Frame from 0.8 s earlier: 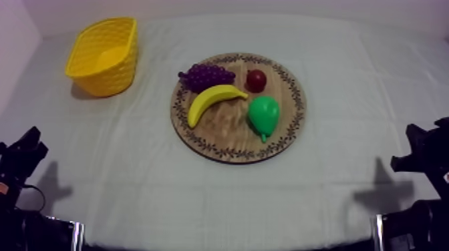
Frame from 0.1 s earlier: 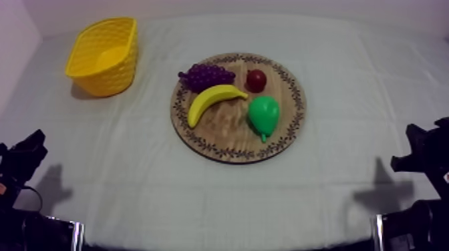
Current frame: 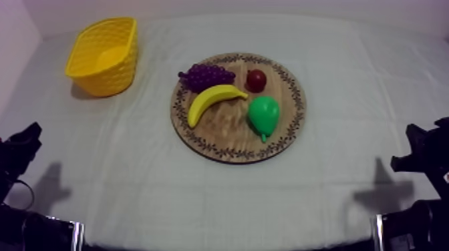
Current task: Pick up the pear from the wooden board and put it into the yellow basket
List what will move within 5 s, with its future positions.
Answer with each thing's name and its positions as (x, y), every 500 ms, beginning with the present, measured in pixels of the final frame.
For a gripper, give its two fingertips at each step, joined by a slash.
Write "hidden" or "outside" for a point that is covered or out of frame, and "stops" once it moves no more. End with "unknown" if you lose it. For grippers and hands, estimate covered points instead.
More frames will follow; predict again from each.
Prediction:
green pear: (264, 116) (264, 116) (264, 116) (264, 116) (264, 116) (264, 116) (264, 116) (264, 116) (261, 117) (253, 113) (210, 71)
robot's left gripper: (33, 132)/(40, 129) (32, 57)/(32, 57) outside (201, 51)/(204, 51) (236, 102)/(239, 102) (220, 103)/(262, 104) (212, 101)/(269, 100) (221, 103)/(273, 106) (237, 101)/(280, 108) (234, 112)/(266, 120) (200, 70)/(236, 73)

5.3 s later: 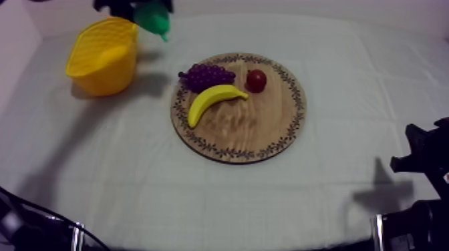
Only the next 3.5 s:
green pear: (152, 18) (100, 29) (105, 41) (109, 53) (112, 62) stops
robot's left gripper: (134, 26)/(169, 20) (87, 40)/(116, 31) (97, 58)/(122, 49) (100, 70)/(128, 59) (99, 53)/(104, 51) (63, 49)/(63, 49) (30, 112)/(30, 112) (47, 134)/(48, 134)

